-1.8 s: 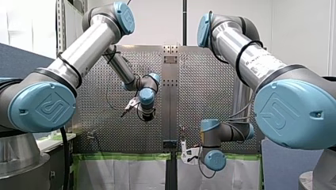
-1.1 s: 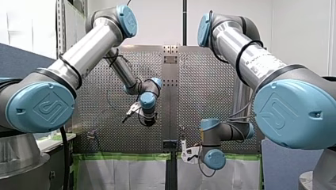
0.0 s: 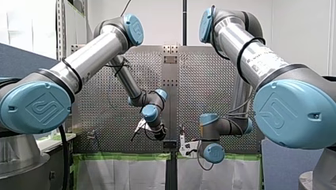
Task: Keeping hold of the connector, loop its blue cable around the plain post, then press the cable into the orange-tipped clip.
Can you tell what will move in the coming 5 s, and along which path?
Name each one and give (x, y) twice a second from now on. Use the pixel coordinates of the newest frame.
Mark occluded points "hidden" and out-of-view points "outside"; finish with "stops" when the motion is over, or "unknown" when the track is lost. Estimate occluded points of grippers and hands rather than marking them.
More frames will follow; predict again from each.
blue cable with connector: (187, 142) (187, 142) (187, 142) (188, 142) (189, 141) (190, 140) (191, 137) (192, 136) (193, 134) stops
robot's left gripper: (163, 138) (168, 138) (168, 137) (168, 137) (170, 134) (171, 133) (175, 131) (175, 131) (175, 128) (173, 131) (169, 131)
robot's right gripper: (196, 145) (195, 144) (196, 145) (196, 145) (200, 144) (204, 141) (206, 140) (208, 136) (210, 134) stops

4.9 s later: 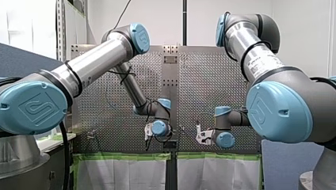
robot's left gripper: (169, 131) (170, 128) (171, 127) (170, 125) (170, 124) (171, 126) (170, 126) (170, 126) (167, 129) (173, 132) (174, 131)
robot's right gripper: (211, 133) (211, 132) (212, 132) (216, 130) (218, 128) (219, 125) (220, 125) (219, 127) (219, 129) stops

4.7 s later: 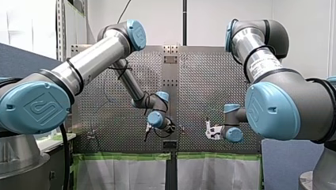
blue cable with connector: (198, 131) (198, 131) (198, 131) (198, 131) (198, 131) (198, 131) (198, 131) (196, 130) (194, 130) (192, 131) (189, 131)
robot's left gripper: (173, 129) (175, 135) (178, 136) (180, 131) (180, 131) (180, 131) (178, 131) (173, 135) (174, 133) (174, 134) (168, 133)
robot's right gripper: (219, 129) (219, 130) (219, 130) (219, 130) (219, 130) (219, 130) (219, 130) (217, 128) (215, 132) (211, 136) (209, 135)

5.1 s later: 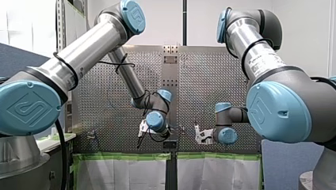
blue cable with connector: (188, 131) (184, 132) (183, 134) (183, 136) (183, 138) (184, 139) (185, 136) (184, 134) stops
robot's left gripper: (167, 134) (162, 134) (161, 135) (161, 137) (160, 141) (165, 138) (171, 130) (173, 122) (170, 119) (167, 122) (166, 121)
robot's right gripper: (208, 135) (200, 132) (204, 137) (206, 144) (205, 142) (206, 147) (205, 144) (202, 143) (200, 143) stops

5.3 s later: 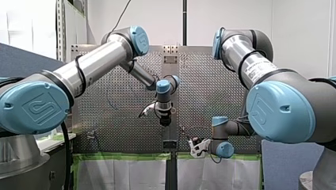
blue cable with connector: (182, 134) (182, 134) (182, 135) (182, 136) (182, 139) (181, 141) (180, 144) (180, 145) (180, 145) (180, 145) (181, 142)
robot's left gripper: (167, 128) (167, 125) (166, 130) (167, 133) (166, 143) (165, 147) (161, 158) (162, 159) (164, 158) (163, 158) (164, 150)

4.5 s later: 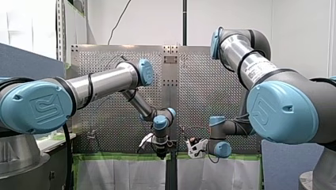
blue cable with connector: (180, 145) (181, 142) (182, 140) (184, 138) (186, 136) (187, 136) (187, 136) (187, 137) (188, 136) stops
robot's left gripper: (163, 158) (164, 150) (164, 142) (166, 138) (169, 133) (173, 133) (172, 134) (171, 136) (172, 134) stops
robot's right gripper: (195, 143) (196, 143) (200, 142) (205, 142) (208, 142) (209, 141) (209, 141) (209, 143) (210, 138) (214, 136) (211, 135)

